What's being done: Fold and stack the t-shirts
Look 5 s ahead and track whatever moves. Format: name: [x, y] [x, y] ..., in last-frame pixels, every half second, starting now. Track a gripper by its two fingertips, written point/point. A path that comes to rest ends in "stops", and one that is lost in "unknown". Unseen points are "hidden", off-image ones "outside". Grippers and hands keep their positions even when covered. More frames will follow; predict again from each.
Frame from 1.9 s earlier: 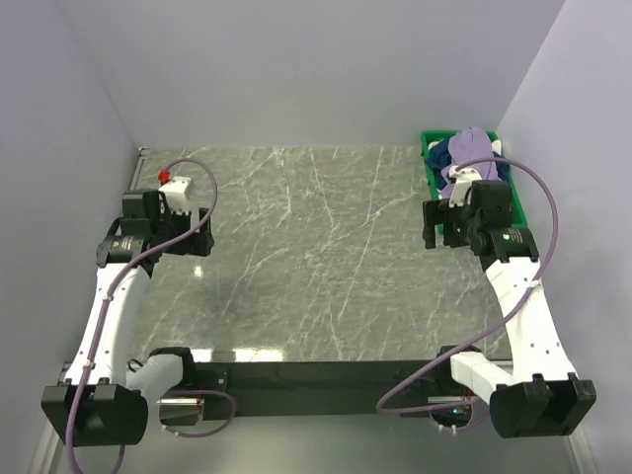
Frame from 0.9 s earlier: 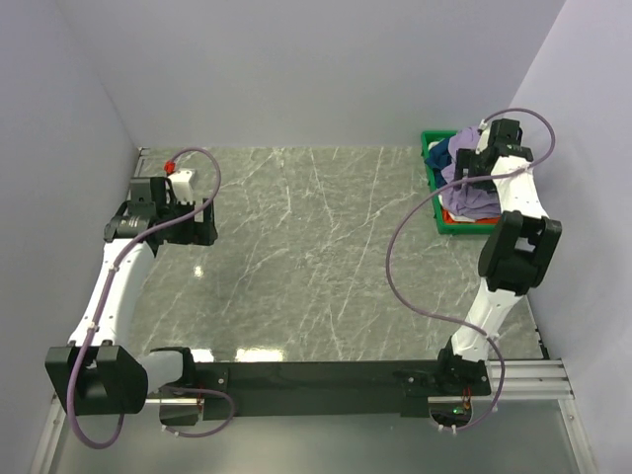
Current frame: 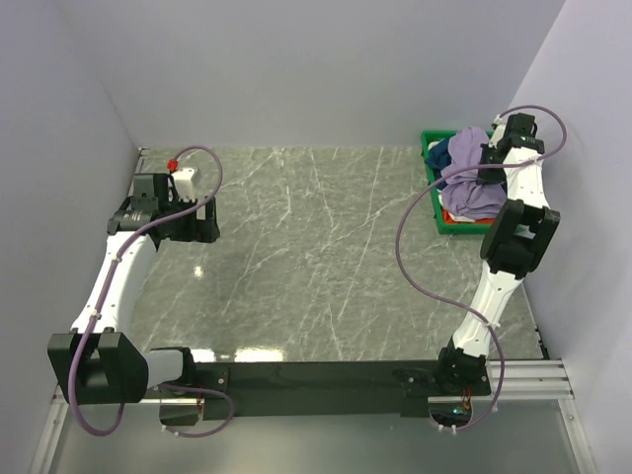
purple t-shirt: [471, 176] [469, 173] [399, 204] [338, 247] [326, 257] [317, 259] [271, 269] stops
robot's left gripper: [187, 231]/[219, 234] [192, 221]/[223, 225] [189, 199]/[217, 200] [194, 216]/[220, 218] [254, 247]/[270, 262] [243, 263]/[250, 269] [186, 260]/[203, 269] [225, 269]/[238, 285] [242, 289]/[252, 305] [253, 293]/[258, 303] [250, 288]/[250, 288]
robot's right gripper: [478, 183]/[478, 183] [480, 145]/[480, 145] [378, 144]/[378, 144] [296, 212]/[312, 204] [394, 230]/[411, 224] [394, 250]/[405, 246] [346, 258]/[355, 254] [377, 254]/[388, 247] [391, 262]/[391, 261] stops

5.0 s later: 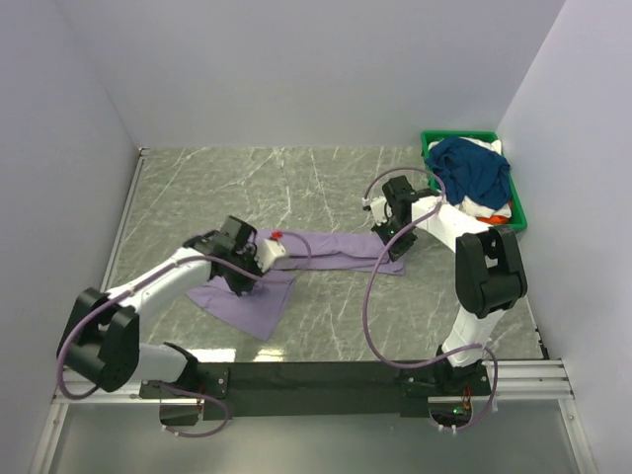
purple t-shirt: [271, 269] [270, 268] [268, 261] [268, 260] [272, 257] [273, 257] [274, 251] [278, 237] [281, 237] [284, 222] [278, 161]
robot's left gripper: [250, 288]/[250, 288] [225, 216]/[225, 216] [193, 199]/[193, 199] [193, 203]/[193, 203] [191, 200]/[191, 200] [192, 201]/[192, 201] [192, 198]/[192, 198] [176, 174]/[176, 174] [136, 173]/[136, 173] [142, 156]/[142, 156] [104, 37]/[104, 37]
robot's right gripper: [393, 259]/[393, 259] [393, 239]/[393, 239] [393, 227]/[403, 223] [393, 220]/[407, 216] [389, 213]/[403, 208] [385, 204]/[399, 199] [389, 202]/[389, 202] [402, 175]/[402, 175] [431, 170]/[431, 170] [432, 151]/[432, 151] [427, 56]/[427, 56]

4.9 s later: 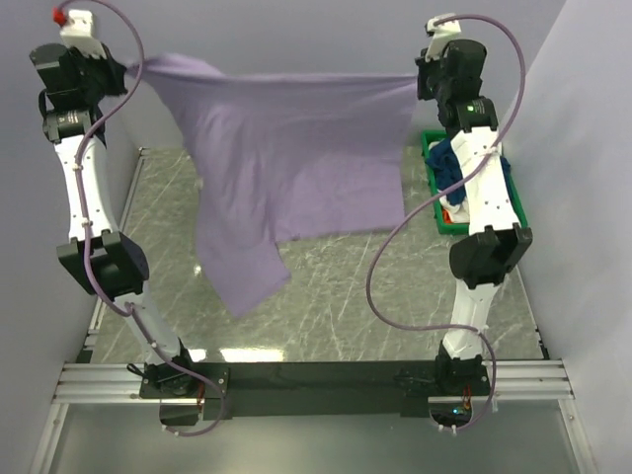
purple t-shirt: [278, 163] [277, 151] [278, 155] [282, 192] [285, 236] [285, 241] [285, 241] [277, 254] stops
robot's left gripper: [121, 66]/[121, 66] outside [152, 202]/[152, 202] [146, 237]/[146, 237] [165, 315]/[168, 325] [165, 242]/[173, 251] [182, 249]/[187, 251] [163, 285]/[165, 286] [149, 200]/[164, 206] [186, 170]/[202, 171] [196, 159]/[215, 162]
robot's right gripper: [421, 74]/[421, 74] [448, 1]/[448, 1] [397, 165]/[397, 165] [405, 211]/[405, 211] [415, 284]/[420, 268] [392, 235]/[398, 229] [387, 241]/[392, 238] [384, 253]/[389, 250] [390, 210]/[399, 206] [384, 191]/[399, 188] [381, 184]/[396, 181]

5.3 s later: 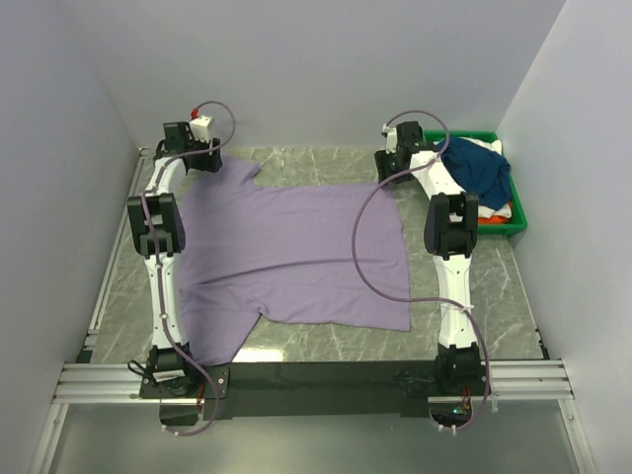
purple t-shirt: [275, 258] [275, 258] [274, 257] [274, 249] [274, 257] [274, 265] [275, 271] stops
robot's left gripper: [205, 160]/[222, 164] [220, 164]/[221, 164] [212, 159]/[212, 159] [197, 141]/[197, 141] [182, 162]/[182, 162] [188, 224]/[188, 224] [187, 250]/[191, 253] [181, 227]/[193, 237] [191, 240]/[194, 242] [193, 275]/[195, 280] [198, 220]/[206, 230]
robot's right gripper: [379, 185]/[393, 183] [381, 184]/[381, 184] [381, 178]/[381, 178] [384, 167]/[384, 167] [387, 171]/[387, 171] [388, 197]/[388, 197] [390, 212]/[390, 212] [392, 217]/[396, 214] stops

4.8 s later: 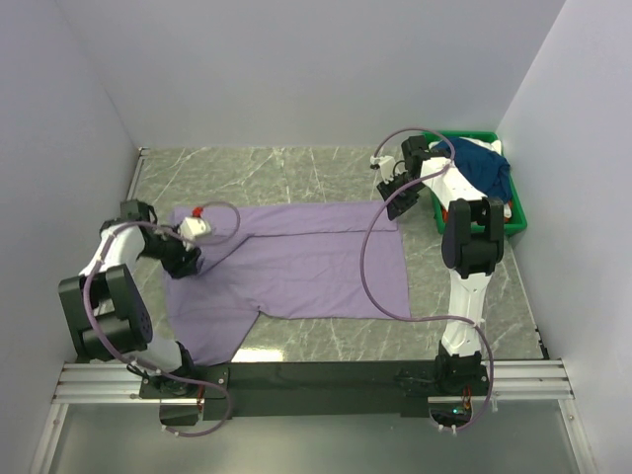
purple t-shirt: [275, 271] [275, 271] [275, 271] [275, 271] [275, 271] [275, 261] [275, 239] [275, 238] [276, 232] stops
robot's left gripper: [192, 257]/[199, 271] [211, 225]/[219, 233] [221, 242]/[221, 242] [229, 275]/[232, 285] [198, 239]/[205, 244] [191, 234]/[199, 235] [194, 204]/[204, 205] [191, 228]/[201, 231] [198, 251]/[207, 253] [182, 240]/[193, 246] [183, 255]/[192, 263]
robot's right gripper: [390, 219]/[394, 216] [390, 219]/[394, 217] [390, 220]/[394, 217] [390, 221]/[393, 219] [385, 222]/[387, 220] [382, 219]/[384, 218] [385, 192]/[389, 190] [381, 223]/[384, 221] [382, 236]/[384, 235] [392, 248]/[403, 239] [395, 265]/[402, 255]

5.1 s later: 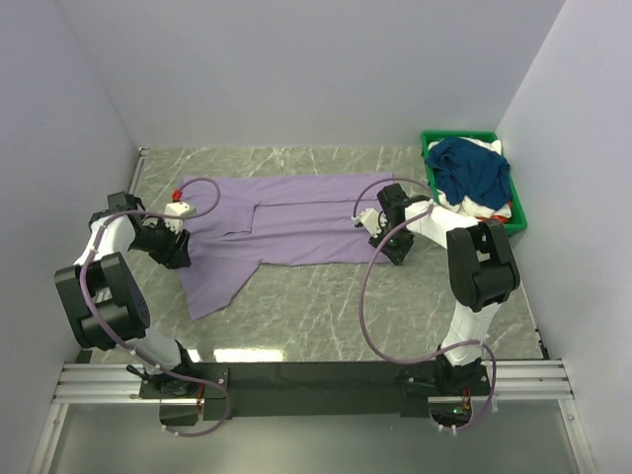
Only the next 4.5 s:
purple t-shirt: [278, 229] [278, 229] [277, 233] [276, 245] [276, 225] [276, 221] stops
robot's left gripper: [181, 255]/[191, 263] [181, 269]/[188, 279] [181, 286]/[181, 286] [173, 294]/[173, 294] [166, 246]/[166, 246] [175, 232]/[175, 232] [175, 228]/[175, 228] [174, 221]/[180, 224] [162, 232]/[174, 238] [169, 254]/[180, 256]
robot's right gripper: [396, 263]/[399, 258] [398, 261]/[398, 261] [399, 262]/[399, 262] [408, 268]/[408, 268] [398, 227]/[398, 227] [391, 215]/[391, 215] [392, 212]/[392, 212] [390, 212]/[395, 206] [387, 211]/[398, 202] [384, 243]/[398, 235]

